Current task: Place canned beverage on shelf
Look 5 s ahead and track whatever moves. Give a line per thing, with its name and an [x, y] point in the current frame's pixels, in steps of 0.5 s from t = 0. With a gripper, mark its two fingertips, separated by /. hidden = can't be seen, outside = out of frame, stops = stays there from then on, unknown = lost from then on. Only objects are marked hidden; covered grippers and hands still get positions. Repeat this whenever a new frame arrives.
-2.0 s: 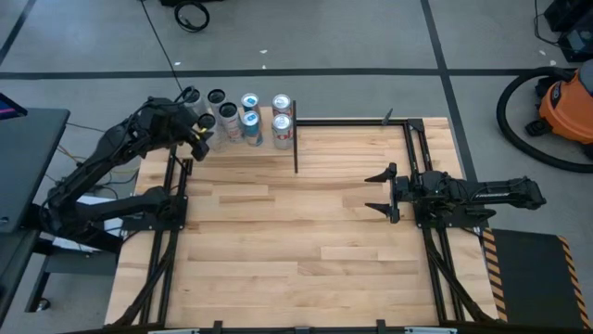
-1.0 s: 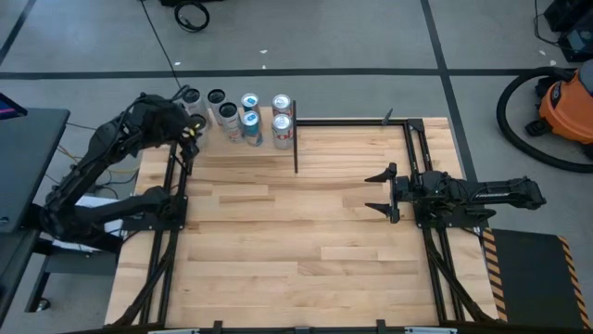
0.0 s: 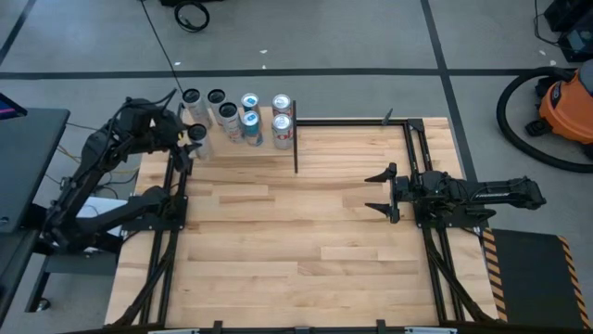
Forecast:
tall white can with black lid: [200, 143] [202, 136] [201, 131] stops
robot's left gripper: [195, 129]/[202, 144] [192, 122]/[201, 137] [192, 118]/[202, 131] [189, 118]/[200, 130] [189, 118]/[200, 130] [190, 119]/[201, 131] [187, 117]/[202, 132] [179, 118]/[196, 132] [182, 124]/[195, 140] [198, 132]/[208, 148] [206, 131]/[217, 145]

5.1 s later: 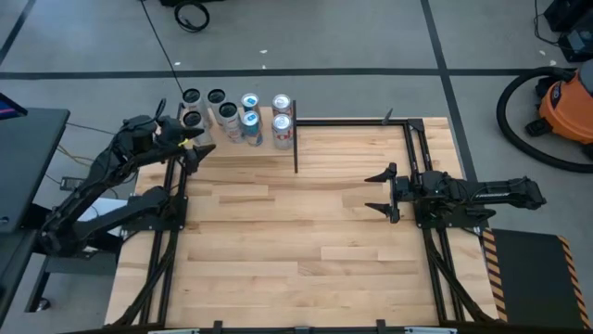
robot's left gripper: [206, 131]/[217, 145] [205, 131]/[219, 145] [201, 131]/[218, 143] [195, 131]/[213, 142] [192, 131]/[211, 141] [201, 130]/[220, 140] [196, 127]/[216, 137] [187, 128]/[208, 136] [179, 127]/[201, 133] [175, 119]/[197, 125] [181, 118]/[202, 126]

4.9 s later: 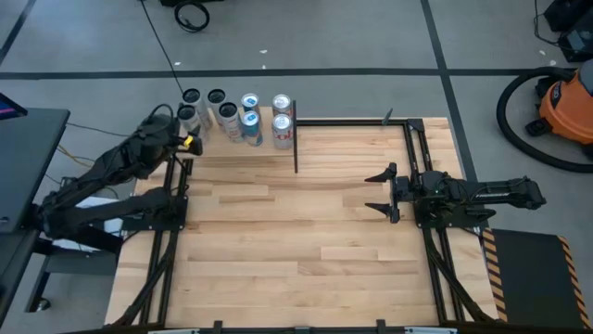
robot's left gripper: [180, 119]/[201, 126] [181, 116]/[202, 124] [199, 115]/[218, 127] [223, 112]/[241, 126] [221, 108]/[241, 120] [224, 110]/[243, 121] [226, 107]/[245, 120] [242, 107]/[258, 120] [245, 108]/[261, 121] [243, 111]/[259, 124] [239, 113]/[255, 126]

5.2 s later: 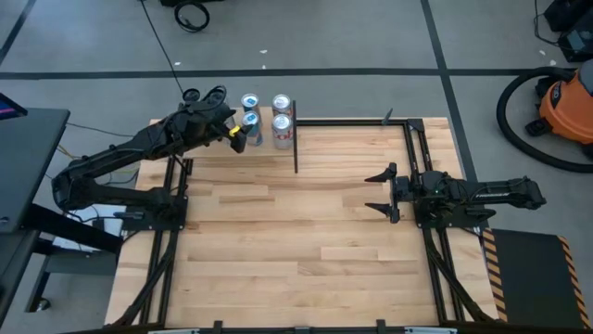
robot's left gripper: [237, 114]/[253, 127] [236, 116]/[253, 129] [235, 117]/[251, 130] [234, 116]/[251, 130] [237, 114]/[252, 132] [244, 146]/[254, 170] [246, 171]/[254, 195] [259, 190]/[261, 216] [259, 192]/[260, 216] [254, 193]/[255, 215] [250, 195]/[252, 216]

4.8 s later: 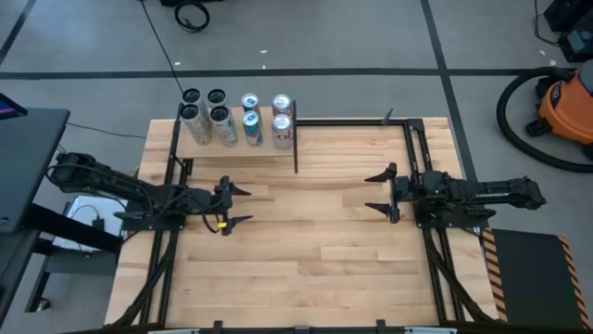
robot's left gripper: [252, 195]/[254, 216] [247, 192]/[248, 215] [241, 190]/[242, 212] [238, 192]/[238, 214] [235, 194]/[233, 219] [233, 191]/[231, 216] stops

